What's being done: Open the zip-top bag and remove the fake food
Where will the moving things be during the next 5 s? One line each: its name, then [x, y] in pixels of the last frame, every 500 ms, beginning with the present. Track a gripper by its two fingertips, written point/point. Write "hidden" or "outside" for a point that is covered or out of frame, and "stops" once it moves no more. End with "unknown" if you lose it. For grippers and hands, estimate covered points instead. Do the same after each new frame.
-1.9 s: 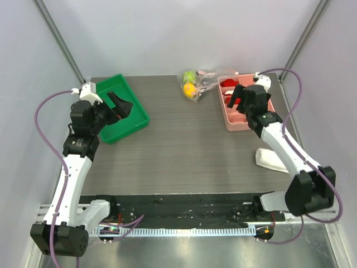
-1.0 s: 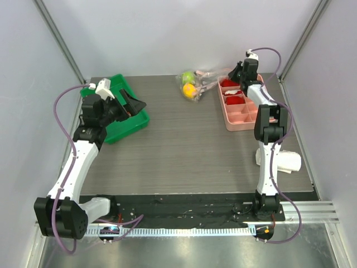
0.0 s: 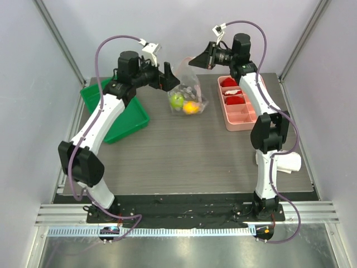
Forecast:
clear zip-top bag with pink zipper: [187, 92] [182, 99] [184, 104] [181, 108] [186, 103] [188, 104] [187, 109] [186, 113] [185, 114] [175, 115] [171, 118]
green fake fruit: [177, 100] [172, 108] [174, 113] [173, 111] [178, 106] [181, 105] [181, 109] [181, 111] [180, 113] [167, 125] [165, 136]
orange fake fruit: [191, 108] [186, 114] [187, 120] [179, 124] [187, 118] [189, 117] [186, 121] [183, 125] [183, 126] [179, 130] [182, 133]
robot's left gripper: [166, 76]/[180, 81] [178, 74]/[190, 83] [173, 73]/[183, 83] [178, 75]/[185, 82] [185, 88]/[185, 88] [179, 76]/[185, 84] [187, 87]/[190, 94] [189, 90]/[192, 98] [194, 96]/[194, 97] [179, 90]/[179, 90] [175, 96]/[175, 96]
robot's right gripper: [189, 64]/[190, 63] [187, 74]/[187, 74] [186, 76]/[186, 76] [185, 79]/[185, 79] [188, 79]/[189, 79] [191, 92]/[191, 91] [190, 95]/[190, 95] [189, 95]/[189, 94] [189, 94]/[189, 93] [185, 85]/[186, 84] [184, 99]/[192, 95]

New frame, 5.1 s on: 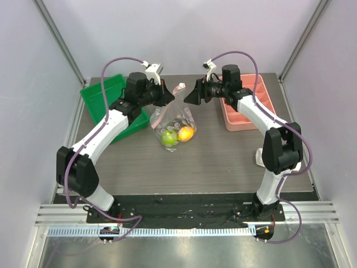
robot's left gripper: [175, 97]/[175, 97] [175, 98]/[175, 98] [175, 99]/[175, 99] [176, 91]/[184, 96] [176, 103]/[178, 105] [176, 106]/[176, 106] [170, 102]/[177, 106] [170, 89]/[175, 91] [176, 92]/[180, 94] [177, 95]/[179, 96] [177, 96]/[177, 96]
robot's right gripper: [184, 101]/[191, 96] [182, 90]/[185, 88] [178, 91]/[178, 91] [177, 95]/[177, 94] [177, 97]/[177, 97] stops

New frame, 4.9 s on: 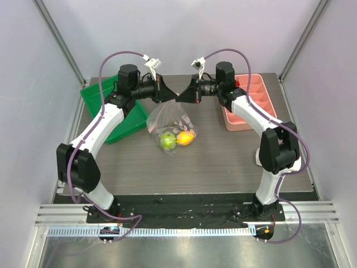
clear zip-top bag with pink zipper: [172, 126] [171, 124] [176, 120] [173, 122] stops
robot's left gripper: [178, 96]/[178, 96] [168, 101]/[168, 101] [157, 129]/[157, 129] [153, 99]/[159, 100] [157, 104]/[161, 105] [156, 105]/[161, 107] [152, 103]/[158, 105] [151, 104]/[157, 105] [149, 104]/[156, 105] [151, 105]/[157, 107] [161, 109]/[164, 110]
robot's right gripper: [176, 100]/[176, 100] [181, 91]/[181, 91] [188, 85]/[189, 84] [181, 92]/[181, 92] stops

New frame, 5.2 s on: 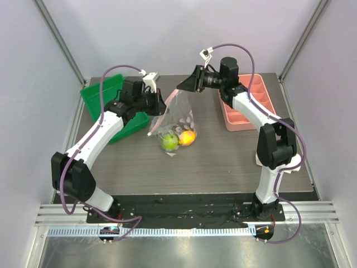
clear zip-top bag with pink zipper: [175, 123] [180, 120] [184, 122] [191, 121] [198, 124] [195, 126] [188, 129] [181, 132] [180, 133] [182, 133] [184, 134]
green fake fruit: [170, 142] [178, 145] [180, 146] [193, 146] [207, 147] [202, 149] [193, 150] [187, 151] [185, 151] [189, 150] [191, 150]
orange fake fruit: [187, 137] [190, 134] [191, 134] [203, 132] [212, 131] [205, 133] [197, 133] [191, 134] [189, 134] [191, 133] [194, 133]
robot's left gripper: [170, 110]/[170, 110] [180, 105]/[180, 105] [183, 106]/[183, 106] [174, 102]/[174, 102] [170, 111]/[182, 112] [196, 105]/[196, 105] [187, 110]/[187, 110] [176, 111]/[176, 111] [173, 135]/[177, 134] [174, 134]/[181, 133] [181, 135]/[184, 135]
robot's right gripper: [177, 87]/[180, 86] [188, 87]/[205, 90] [188, 106]/[199, 108] [206, 102]/[206, 102] [198, 113]/[198, 113] [195, 110]/[195, 110] [190, 112]/[191, 112] [180, 114]/[180, 114] [177, 115]/[177, 115] [175, 116]/[176, 116] [179, 117]/[179, 117]

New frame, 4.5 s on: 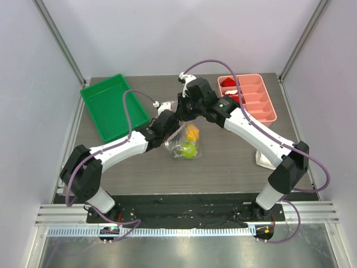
clear zip-top bag with pink zipper: [182, 133] [184, 134] [186, 134] [186, 133] [184, 133] [185, 136] [187, 139] [192, 139] [193, 136] [190, 134] [188, 135]
green fake fruit: [189, 150] [191, 150] [193, 149] [194, 150] [193, 151] [194, 150] [196, 149] [202, 146] [203, 144] [199, 146] [196, 150]
orange fake fruit: [191, 133] [194, 133] [197, 132] [194, 133] [193, 134] [195, 134] [197, 134] [202, 131] [204, 130] [202, 132] [202, 134]
robot's left gripper: [174, 134]/[181, 133] [179, 135]/[184, 134] [185, 135]/[185, 135] [184, 129]/[184, 129] [186, 128]/[186, 128] [176, 137]/[184, 137] [174, 142]/[185, 141] [183, 143]/[187, 142] [187, 137]/[187, 137] [189, 123]/[189, 123] [189, 134]/[191, 134]
robot's right gripper: [175, 116]/[176, 116] [179, 116]/[179, 116] [182, 116]/[182, 116] [188, 111]/[188, 111] [190, 111]/[190, 111] [187, 115]/[187, 115] [187, 120]/[187, 120] [187, 124]/[187, 124] [188, 126]/[188, 126] stops

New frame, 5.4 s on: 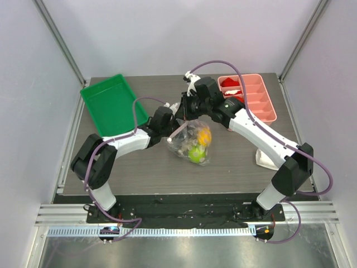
clear zip-top bag with pink zipper: [189, 137] [192, 141] [190, 142] [192, 145] [192, 145] [190, 144] [186, 144] [185, 142] [185, 139] [186, 138] [188, 136]
green fake fruit: [197, 154] [202, 154] [204, 154] [205, 156] [202, 155] [196, 151] [189, 144] [187, 142] [187, 137] hidden hidden
orange fake fruit: [204, 137] [206, 139] [206, 138] [209, 140] [208, 141] [205, 140] [202, 145] [201, 145] [200, 143] [205, 139] [209, 137]
robot's left gripper: [193, 138]/[196, 138] [192, 146]/[195, 145] [192, 149]/[195, 148] [195, 155]/[201, 154] [196, 157]/[205, 155] [194, 156]/[204, 154] [184, 146]/[196, 147] [180, 139]/[192, 137] [183, 138]/[195, 134] [174, 128]/[189, 126] [122, 120]/[138, 115]
robot's right gripper: [176, 116]/[176, 116] [194, 124]/[210, 124] [227, 149]/[234, 151] [217, 158]/[218, 158] [209, 153]/[209, 153] [203, 154]/[203, 154] [212, 150]/[212, 150] [204, 162]/[214, 167] [197, 164]/[200, 165] [203, 161]/[204, 161] [206, 160]/[206, 161]

